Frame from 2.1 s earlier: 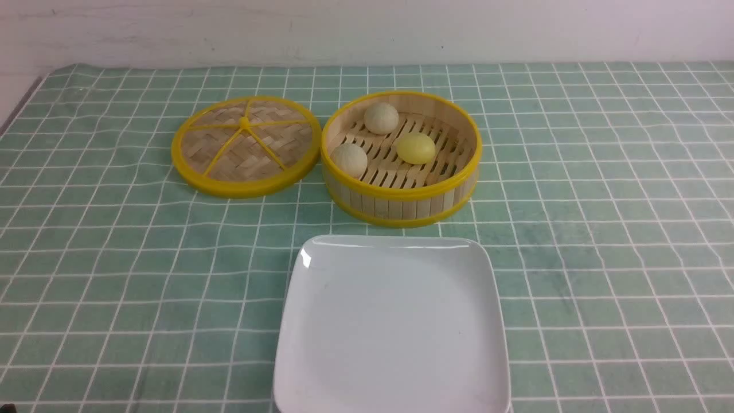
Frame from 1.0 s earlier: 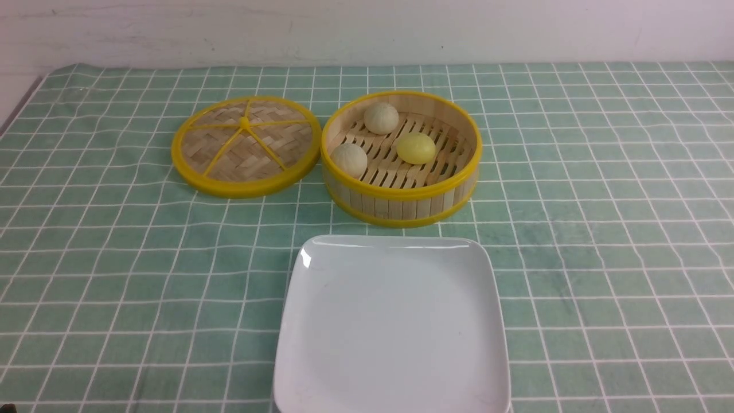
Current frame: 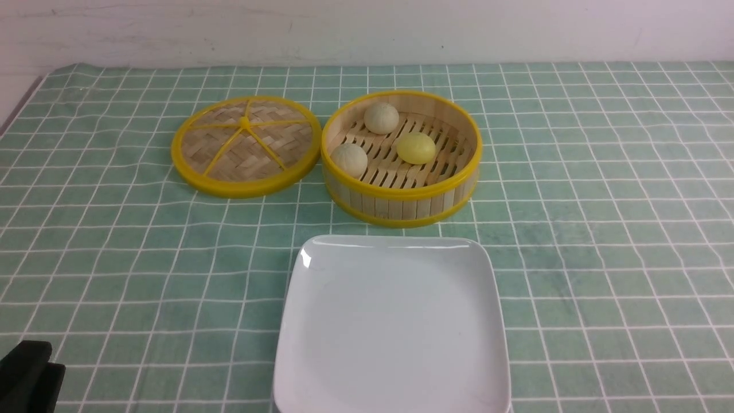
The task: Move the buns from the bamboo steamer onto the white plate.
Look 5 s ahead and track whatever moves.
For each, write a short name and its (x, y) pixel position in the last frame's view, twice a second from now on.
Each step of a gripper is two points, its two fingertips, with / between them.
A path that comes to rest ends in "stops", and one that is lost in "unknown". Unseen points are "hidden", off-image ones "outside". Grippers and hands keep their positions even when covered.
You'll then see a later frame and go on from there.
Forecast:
yellow bun: (416, 148) (416, 148) (416, 148) (416, 148) (417, 150) (430, 117) (447, 213) (449, 324) (442, 350) stops
robot's left gripper: (51, 369)/(38, 349) (20, 286)/(24, 283) (137, 377)/(138, 377) (135, 365)/(142, 362) (132, 366)/(148, 360) (131, 366)/(149, 360) (130, 367)/(150, 359) (129, 360)/(150, 352) (146, 287)/(167, 278) (229, 157)/(230, 157) (341, 86)/(348, 83)
robot's right gripper: outside outside (614, 324)/(616, 324) (448, 174)/(467, 170) (410, 133)/(441, 128) (427, 133)/(429, 133) (467, 106)/(469, 106) (428, 332)/(449, 322) (502, 249)/(530, 229) (723, 356)/(723, 356) (730, 385)/(731, 385)

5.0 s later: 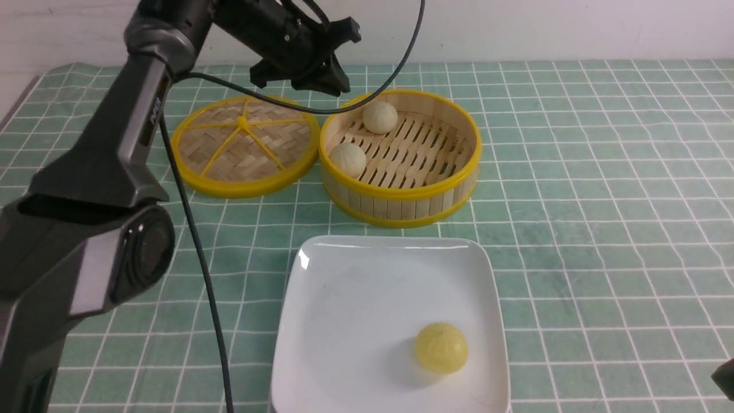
white bun: (349, 161) (349, 161) (349, 161) (348, 158) (346, 158) (342, 158) (341, 158) (342, 157) (339, 156) (337, 146) (334, 144)
robot's left gripper: (341, 86)/(348, 83) (341, 131)/(372, 116) (342, 130)/(374, 116) (376, 139)/(405, 124) (371, 134)/(399, 132) (354, 115)/(382, 123) (366, 116)/(391, 132) (372, 119)/(392, 145) (375, 135)/(384, 149) (365, 121)/(372, 128) (364, 121)/(370, 126)
robot's right gripper: (730, 385)/(731, 385) (726, 376)/(727, 375) (718, 369)/(720, 367) (698, 348)/(701, 346) (694, 344)/(698, 341) (691, 345)/(696, 341) (677, 340)/(685, 334) (671, 345)/(680, 338) (670, 347)/(680, 339) stops

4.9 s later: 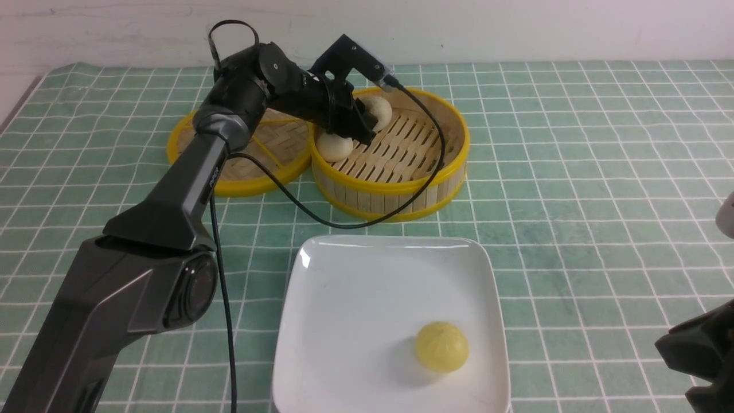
white bun: (374, 112) (366, 111) (369, 113) (373, 113) (374, 110) (355, 95) (349, 93) (337, 101) hidden hidden (375, 279)
white bun: (335, 145) (329, 142) (341, 150) (344, 153) (342, 151) (332, 139) (326, 140) (324, 162) (326, 159) hidden hidden
bamboo steamer basket: (389, 154) (389, 154) (389, 154) (389, 154) (387, 151) (372, 134) (368, 135) (365, 151) stops
woven steamer lid with yellow rim: (241, 145) (241, 145) (241, 145) (241, 145) (239, 144) (224, 142) stops
robot's left gripper: (364, 120)/(370, 126) (350, 119)/(356, 124) (341, 101)/(349, 106) (349, 97)/(373, 106) (368, 102)/(388, 117) (338, 87)/(362, 99) (346, 104)/(350, 106) (330, 80)/(334, 82) outside (287, 160)/(299, 161) (371, 269)/(389, 275)
robot's right gripper: (666, 351)/(679, 341) (669, 356)/(683, 345) (670, 359)/(686, 347) (665, 363)/(682, 351) (664, 363)/(682, 349) (663, 363)/(682, 349) (662, 362)/(682, 347) (661, 363)/(682, 347) (665, 370)/(687, 352) (668, 376)/(691, 357) (669, 375)/(691, 356)

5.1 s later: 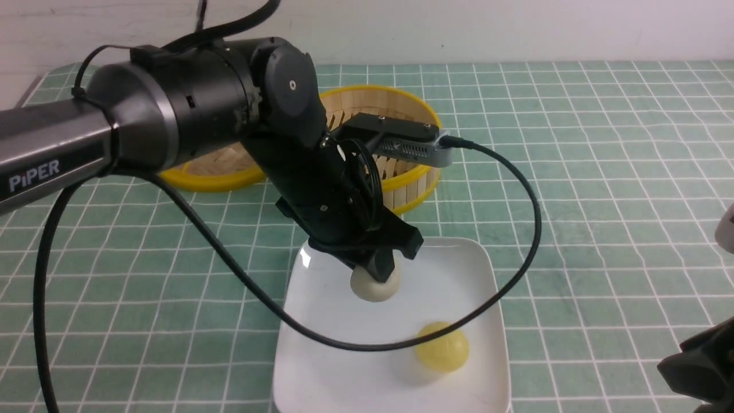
yellow bun: (442, 348) (442, 348) (442, 348) (442, 348) (442, 348) (442, 348) (442, 348) (442, 348) (446, 358) (450, 367) (450, 367)
white bun: (375, 279) (377, 301) (375, 362) (381, 360) (381, 360) (381, 360) (381, 360) (381, 360) (384, 373) (388, 384) (388, 384)
white bun: hidden hidden hidden (323, 159) (323, 159) (324, 160) (328, 168) (340, 186) (342, 153) (334, 156) (322, 288)
bamboo steamer basket: (365, 151) (365, 151) (365, 151) (365, 151) (365, 151) (365, 151) (363, 156) (357, 170) (357, 178) (358, 185) (358, 185)
white square plate: (392, 329) (392, 329) (392, 329) (392, 329) (392, 329) (392, 329) (392, 329) (392, 329) (395, 339) (398, 348) (398, 348)
robot's left gripper: (371, 267)/(388, 274) (366, 292)/(396, 301) (357, 262)/(409, 279) (248, 140)/(250, 140) (305, 121)/(311, 120) (315, 139)/(344, 137) (327, 159)/(332, 160) (339, 200)/(341, 200) (357, 212)/(359, 213) (326, 100)/(328, 101) (305, 287)/(307, 288)
robot's right gripper: (669, 375)/(691, 356) (669, 375)/(691, 356) (669, 375)/(691, 356) (669, 377)/(692, 359) (662, 390)/(685, 372) (658, 393)/(679, 375) (656, 391)/(677, 373) (652, 393)/(674, 375) (650, 397)/(671, 379) (650, 397)/(672, 380) (655, 405)/(676, 388)

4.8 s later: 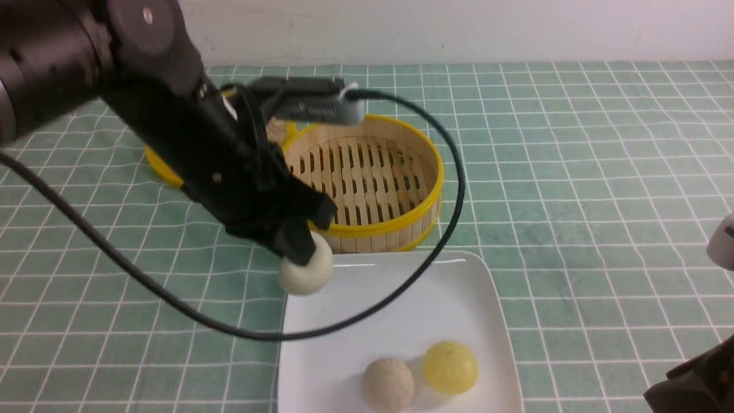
white bun: (305, 265) (356, 334) (364, 340) stops
robot's left gripper: (300, 239)/(302, 240) (347, 320)/(353, 321) (340, 297)/(379, 312) (349, 243)/(380, 254) (364, 246)/(364, 246) (365, 243)/(365, 243) (317, 198)/(317, 198) outside (65, 305)/(67, 306) (67, 352)/(70, 352) (78, 366)/(83, 366)
robot's right gripper: (655, 405)/(677, 387) outside outside outside outside outside outside outside stops

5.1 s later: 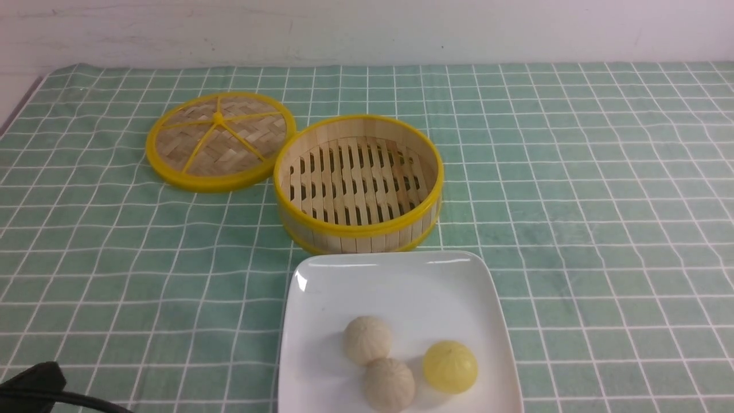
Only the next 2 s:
robot's left gripper: (55, 375)/(60, 375) outside stops

